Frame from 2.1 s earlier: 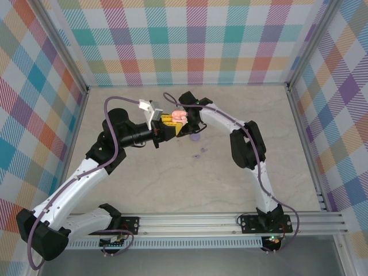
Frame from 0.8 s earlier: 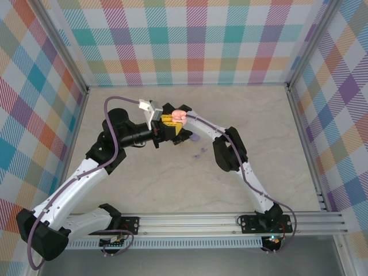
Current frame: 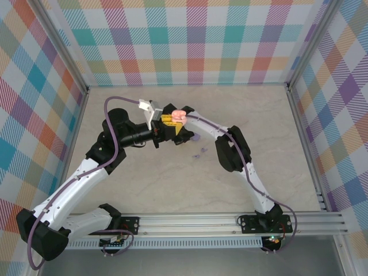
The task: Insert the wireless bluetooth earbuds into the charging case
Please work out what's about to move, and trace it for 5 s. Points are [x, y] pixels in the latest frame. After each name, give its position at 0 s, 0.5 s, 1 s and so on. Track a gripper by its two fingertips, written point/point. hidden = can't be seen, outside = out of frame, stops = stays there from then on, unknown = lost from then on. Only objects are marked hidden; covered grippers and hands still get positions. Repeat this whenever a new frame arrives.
pink charging case: [179, 117] [176, 116] [169, 118] [172, 125] [179, 128] [183, 126] [184, 123] [185, 123] stops
robot's left gripper: [179, 121]/[181, 125] [176, 120]/[179, 123] [170, 121]/[173, 123] [172, 131]/[175, 132] [180, 132]/[183, 134] [185, 130]/[188, 132] [188, 126]/[190, 129] [188, 126]/[190, 129] [189, 125]/[191, 128] stops
robot's right gripper: [180, 142]/[182, 141] [185, 132]/[187, 132] [193, 123]/[195, 124] [200, 114]/[202, 115] [196, 112]/[198, 111] [189, 115]/[191, 114] [184, 118]/[187, 116] stops

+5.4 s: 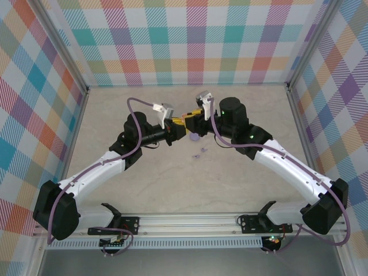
pink charging case: [186, 119] [186, 119] [186, 119] [186, 119] [187, 119] [187, 119] [187, 120] [189, 122] [193, 124] stops
pink earbud: hidden hidden [189, 119] [190, 119] hidden hidden hidden [192, 122] [196, 124] [198, 124] [200, 124]
robot's left gripper: [188, 124]/[190, 126] [188, 124]/[190, 126] [188, 123]/[190, 125] [188, 123]/[190, 125] [188, 123]/[190, 126] [188, 124]/[190, 126] [189, 124]/[191, 126] [191, 126]/[193, 129] [193, 128]/[194, 131] [194, 127]/[195, 131] [196, 127]/[198, 131]
robot's right gripper: [183, 119]/[187, 116] [182, 118]/[188, 114] [193, 112]/[199, 109] [197, 118]/[200, 116] [192, 120]/[196, 118] [190, 122]/[193, 120] [188, 121]/[191, 119] [193, 117]/[197, 115] [205, 113]/[209, 112] [197, 117]/[198, 116] [195, 118]/[196, 117]

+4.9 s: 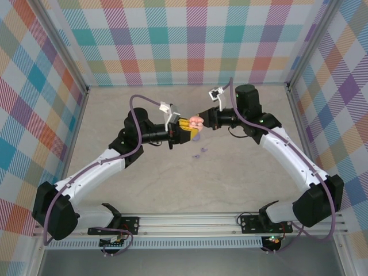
pink charging case: [196, 124] [191, 120] [186, 117] hidden [171, 127] [171, 128] [171, 128] [171, 128] [171, 128] hidden hidden
robot's left gripper: [196, 127]/[197, 131] [197, 128]/[198, 131] [185, 120]/[188, 121] [168, 123]/[172, 122] [170, 126]/[173, 125] [171, 129]/[174, 128] [166, 131]/[176, 128] [162, 121]/[174, 119] [178, 131]/[186, 128] [183, 135]/[189, 133] [186, 136]/[191, 133]
robot's right gripper: [195, 118]/[196, 117] [198, 115]/[199, 114] [213, 115]/[217, 114] [215, 125]/[219, 124] [215, 126]/[219, 125] [215, 126]/[219, 125] [215, 128]/[219, 127] [212, 132]/[217, 131] [204, 136]/[209, 136] [201, 138]/[205, 139] [199, 137]/[202, 139]

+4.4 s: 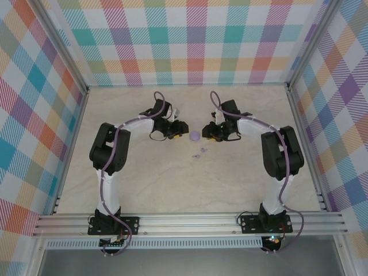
purple charging case: [195, 136] [195, 136] [194, 136] [194, 136] [193, 134] [193, 128] [195, 122] [198, 121] [200, 121] stops
robot's left gripper: [182, 135]/[189, 133] [185, 136]/[191, 133] [188, 137]/[193, 134] [190, 137]/[194, 134] [193, 138]/[197, 136] [192, 134]/[194, 133] [194, 121]/[196, 120] [198, 123]/[199, 123] [202, 123]/[203, 123] stops
robot's right gripper: [202, 137]/[207, 138] [199, 137]/[203, 139] [198, 137]/[201, 138] [197, 137]/[200, 138] [198, 137]/[199, 138] [202, 133]/[206, 135] [207, 122]/[210, 123] [204, 121]/[207, 123] stops

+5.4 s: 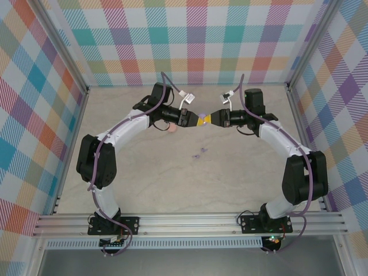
purple charging case: [202, 120] [204, 117] [205, 116] [206, 118] [206, 120] [207, 122] [207, 120] [208, 117] [209, 115] [209, 115] [208, 118]
robot's left gripper: [201, 124]/[203, 124] [203, 121]/[204, 121] [204, 119]/[205, 119] [205, 122]/[206, 122] [205, 125]/[206, 126] [205, 126]/[206, 127] [205, 122]/[208, 123] [206, 114]/[209, 115] [208, 117]/[210, 118] [209, 118]/[210, 119] [206, 120]/[207, 122]
robot's right gripper: [206, 120]/[206, 120] [206, 118]/[207, 118] [208, 116]/[208, 116] [207, 120]/[208, 119] [207, 122]/[208, 121] [207, 121]/[208, 120] [209, 119]/[209, 118] [210, 114]/[211, 113] [211, 112]/[212, 112] [211, 112]/[212, 112] [214, 114]/[218, 111]

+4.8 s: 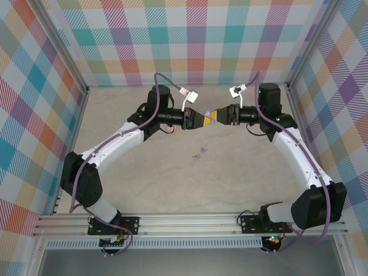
purple charging case: [209, 118] [205, 118] [205, 121] [206, 120] [205, 122] [204, 125] [196, 125] [191, 127] [189, 129] stops
robot's left gripper: [209, 121]/[210, 122] [204, 120]/[206, 123] [205, 123]/[205, 126] [205, 123]/[205, 126] [204, 126]/[205, 129] [202, 129]/[203, 131] [194, 128]/[195, 131] [189, 132]/[191, 134] stops
robot's right gripper: [211, 115]/[214, 113] [213, 120]/[218, 115] [208, 124]/[212, 118] [209, 122]/[215, 115] [211, 117]/[218, 111] [220, 120]/[231, 117] [214, 141]/[222, 141] [204, 147]/[212, 145] [199, 151]/[206, 147] stops

